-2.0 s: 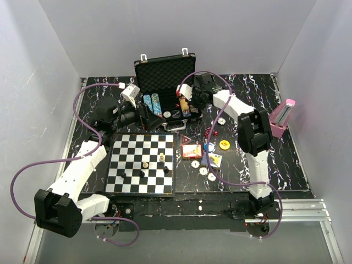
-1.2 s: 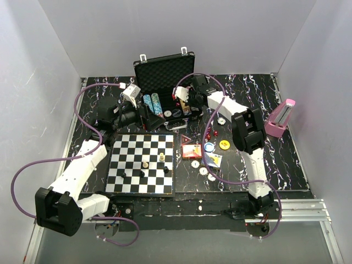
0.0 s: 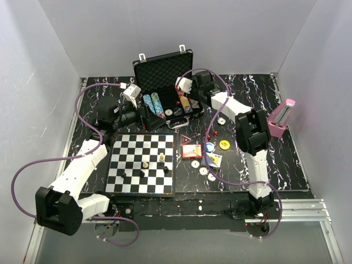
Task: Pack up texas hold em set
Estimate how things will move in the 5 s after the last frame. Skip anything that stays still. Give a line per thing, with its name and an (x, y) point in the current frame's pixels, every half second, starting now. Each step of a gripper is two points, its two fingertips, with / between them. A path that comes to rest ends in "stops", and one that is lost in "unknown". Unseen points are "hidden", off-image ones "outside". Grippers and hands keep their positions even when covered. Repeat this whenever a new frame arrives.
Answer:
robot's left gripper: (154, 113)/(166, 120) (154, 113)/(166, 120) (153, 113)/(166, 119) (153, 113)/(166, 119) (153, 113)/(166, 119) (153, 113)/(166, 119) (153, 114)/(166, 119) (153, 114)/(166, 119) (151, 115)/(165, 117) (161, 128)/(172, 121) (170, 130)/(178, 121)
robot's right gripper: (196, 95)/(198, 88) (198, 94)/(201, 88) (218, 91)/(225, 89) (214, 113)/(226, 115) (217, 118)/(227, 120) (218, 120)/(226, 121) (218, 121)/(225, 121) (216, 122)/(222, 122) (215, 123)/(222, 123) (195, 132)/(201, 129) (185, 138)/(190, 133)

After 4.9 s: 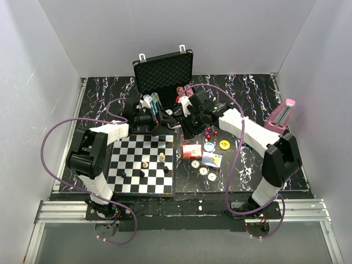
grey-edged poker chip: hidden hidden hidden hidden (181, 128) (179, 129) (179, 131) (179, 132) (179, 131) (190, 115) (194, 105)
robot's left gripper: (169, 131)/(177, 121) (180, 137)/(185, 130) (187, 139)/(189, 137) (189, 137)/(189, 137) (178, 125)/(178, 125) (179, 127)/(179, 128) (179, 129)/(179, 129) (180, 129)/(180, 129) (180, 127)/(180, 132) (163, 114)/(171, 119) (154, 114)/(166, 120)
robot's right gripper: (185, 137)/(190, 133) (184, 139)/(189, 134) (183, 140)/(188, 136) (182, 141)/(190, 132) (189, 126)/(194, 122) (181, 127)/(182, 126) (180, 128)/(181, 126) (179, 129)/(180, 128) (179, 128)/(179, 128) (194, 116)/(194, 116) (197, 103)/(197, 103)

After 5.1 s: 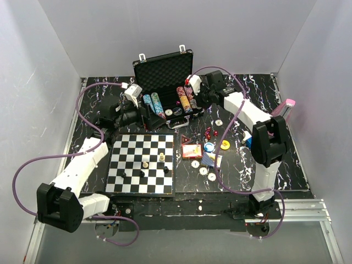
robot's right gripper: (197, 104)/(197, 104) (196, 101)/(196, 101) (196, 99)/(196, 99) (194, 101)/(194, 101) (194, 101)/(194, 101) (194, 100)/(194, 97) (193, 100)/(194, 94) (195, 97)/(196, 90) (196, 94)/(198, 87) (197, 83)/(199, 82) (196, 102)/(196, 102)

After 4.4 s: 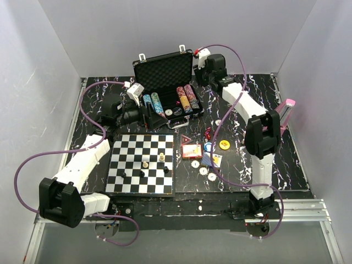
robot's left gripper: (157, 114)/(168, 120) (157, 114)/(168, 120) (157, 114)/(168, 120) (157, 114)/(168, 120) (157, 114)/(168, 120) (157, 114)/(168, 120) (147, 116)/(162, 120) (144, 117)/(160, 121) (148, 120)/(164, 126) stops
robot's right gripper: (196, 80)/(200, 78) (196, 100)/(196, 100) (196, 103)/(197, 103) (197, 100)/(198, 100) (195, 101)/(199, 101) (196, 97)/(205, 96) (205, 128)/(214, 126) (203, 166)/(213, 164) (208, 178)/(218, 176) (206, 178)/(214, 176) (205, 178)/(214, 177)

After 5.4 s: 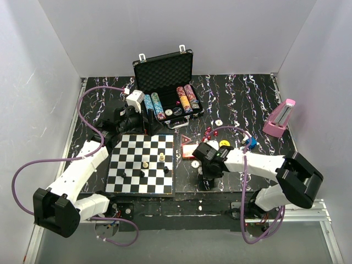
robot's left gripper: (147, 120)/(163, 125) (158, 130)/(172, 131) (174, 143)/(191, 147) (194, 167)/(209, 175) (202, 172)/(214, 178) (203, 175)/(213, 180) (204, 173)/(214, 178) (205, 172)/(214, 177) (206, 173)/(213, 177) (200, 169)/(206, 174) (204, 164)/(210, 169)
robot's right gripper: (207, 179)/(213, 178) (207, 175)/(209, 175) (213, 159)/(222, 160) (236, 136)/(245, 140) (234, 140)/(243, 144) (234, 141)/(243, 145) (234, 142)/(242, 145) (233, 142)/(242, 146) (233, 143)/(241, 146) (225, 151)/(232, 154) (215, 159)/(219, 162)

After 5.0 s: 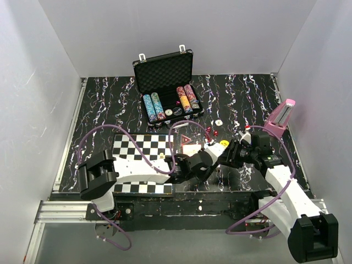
white poker chip: hidden hidden hidden hidden (202, 109) (197, 105) (195, 103) (195, 103) hidden hidden hidden
robot's left gripper: (205, 164)/(210, 169) (208, 162)/(213, 168) (209, 161)/(214, 167) (183, 139)/(198, 152) (144, 120)/(161, 124) (140, 122)/(158, 125) (141, 124)/(158, 127) stops
robot's right gripper: (215, 159)/(219, 161) (211, 161)/(214, 163) (211, 163)/(211, 163) (218, 136)/(218, 136) (201, 108)/(201, 108) (197, 100)/(197, 100) (195, 95)/(195, 95) (194, 99)/(194, 99) (196, 101)/(196, 101) (194, 102)/(194, 102) (194, 100)/(194, 100)

